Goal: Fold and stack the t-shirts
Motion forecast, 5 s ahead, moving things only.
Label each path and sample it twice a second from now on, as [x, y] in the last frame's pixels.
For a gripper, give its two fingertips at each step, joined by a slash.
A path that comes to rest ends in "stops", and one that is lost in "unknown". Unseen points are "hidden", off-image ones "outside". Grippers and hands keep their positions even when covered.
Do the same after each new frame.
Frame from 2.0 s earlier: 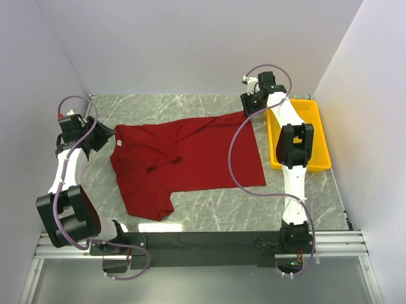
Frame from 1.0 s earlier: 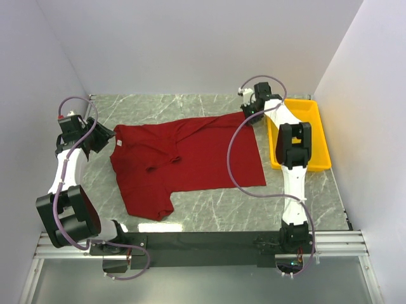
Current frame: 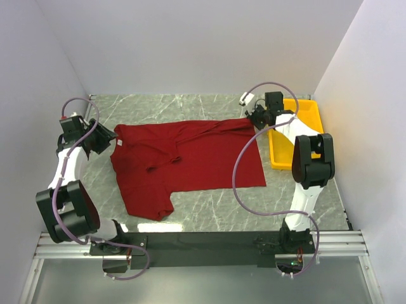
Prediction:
robot's left gripper: [110, 143]/[116, 135] [113, 137]/[118, 130] [121, 129]/[125, 124] [120, 130]/[123, 126] [123, 127]/[123, 127] [120, 126]/[120, 126] [120, 125]/[120, 125] [113, 119]/[115, 115] [103, 123]/[107, 118] [103, 128]/[107, 123] [106, 132]/[110, 127]
robot's right gripper: [252, 122]/[252, 122] [250, 121]/[250, 121] [250, 121]/[250, 121] [250, 121]/[250, 121] [250, 121]/[250, 121] [258, 124]/[258, 123] [256, 132]/[258, 125] [237, 132]/[240, 125] [240, 132]/[241, 128] [240, 129]/[240, 129] [242, 139]/[244, 134]

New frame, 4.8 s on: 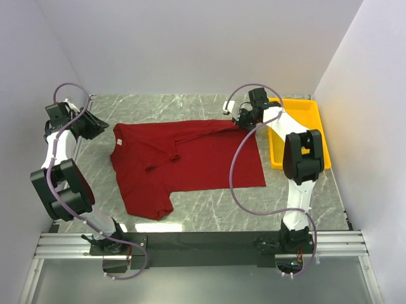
robot's left gripper: [104, 129]/[108, 125] [108, 136]/[112, 132] [111, 142]/[115, 137] [111, 142]/[115, 137] [112, 143]/[116, 138] [112, 143]/[116, 139] [112, 144]/[116, 139] [112, 142]/[115, 138] [114, 143]/[118, 138] [126, 146]/[130, 141] [126, 139]/[130, 134]
robot's right gripper: [241, 129]/[241, 129] [246, 136]/[248, 132] [248, 117]/[253, 115] [250, 123]/[255, 122] [250, 130]/[255, 129] [250, 129]/[255, 128] [251, 127]/[251, 127] [253, 121]/[253, 121] stops

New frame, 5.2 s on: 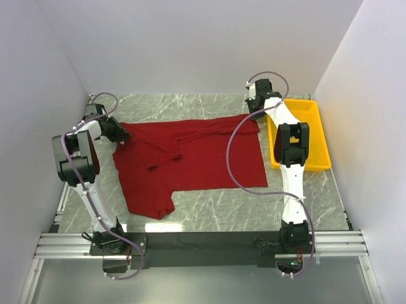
robot's left gripper: [128, 137]/[130, 135] [129, 137]/[129, 137] [124, 140]/[124, 140] [123, 139]/[126, 136] [116, 132]/[120, 128] [116, 143]/[120, 139] [117, 144]/[122, 140] [118, 146]/[123, 141] stops
robot's right gripper: [252, 120]/[253, 119] [253, 119]/[253, 119] [254, 118]/[254, 118] [251, 117]/[258, 115] [249, 127]/[253, 121] [249, 134]/[251, 129] [249, 136]/[249, 136] [249, 136]/[249, 133] [248, 132]/[249, 129] [249, 133]/[249, 131] [249, 135]/[249, 135]

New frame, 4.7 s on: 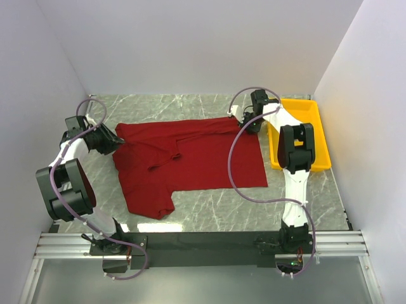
robot's left gripper: [120, 146]/[124, 142] [120, 147]/[125, 142] [124, 151]/[128, 147] [143, 167]/[147, 162] [145, 166]/[149, 160] [150, 161]/[150, 161] [148, 162]/[148, 162] [143, 166]/[143, 166] [133, 166]/[138, 160] [121, 149]/[124, 144] [123, 143]/[126, 138]
robot's right gripper: [249, 134]/[249, 134] [252, 129]/[252, 129] [251, 136]/[253, 132] [248, 136]/[250, 132] [246, 139]/[249, 136] [247, 141]/[249, 138] [247, 141]/[249, 138] [247, 141]/[249, 138] [247, 138]/[249, 134] [244, 131]/[247, 127] [245, 130]/[247, 126]

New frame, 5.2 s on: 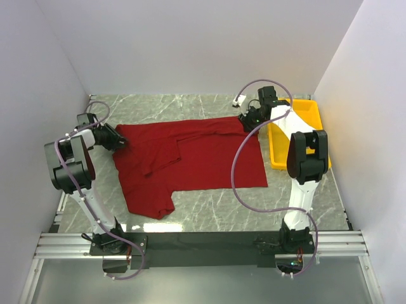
robot's left gripper: [126, 144]/[128, 140] [129, 142]/[129, 142] [128, 142]/[128, 142] [128, 139]/[128, 139] [127, 138]/[127, 138] [124, 138]/[124, 138] [121, 139]/[122, 138] [111, 127]/[115, 121] [118, 123]/[121, 117] [118, 126]/[121, 121] [120, 124]/[122, 121]
robot's right gripper: [244, 131]/[247, 127] [245, 132]/[247, 128] [248, 133]/[249, 128] [251, 137]/[252, 133] [253, 135]/[254, 133] [256, 131]/[256, 131] [256, 133]/[256, 130] [249, 125]/[251, 120] [237, 141]/[240, 138] [238, 139]/[241, 136] [240, 137]/[243, 134]

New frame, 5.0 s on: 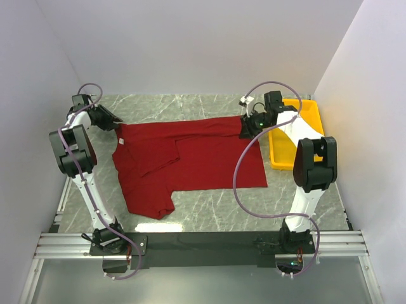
robot's left gripper: [120, 125]/[122, 121] [122, 122]/[122, 122] [118, 118]/[118, 118] [105, 114]/[108, 109] [105, 143]/[112, 134] [117, 185]/[122, 173] [117, 192]/[123, 181] [114, 189]/[121, 179] [119, 185]/[123, 180] [124, 184]/[124, 184] [126, 180]/[126, 180]
robot's right gripper: [240, 137]/[242, 135] [243, 136]/[246, 134] [245, 136]/[248, 133] [248, 135]/[251, 132] [251, 154]/[254, 143] [254, 182]/[254, 171] [255, 180]/[256, 169] [255, 183]/[255, 172] [255, 183]/[255, 172] [255, 184]/[253, 173] [257, 189]/[255, 179]

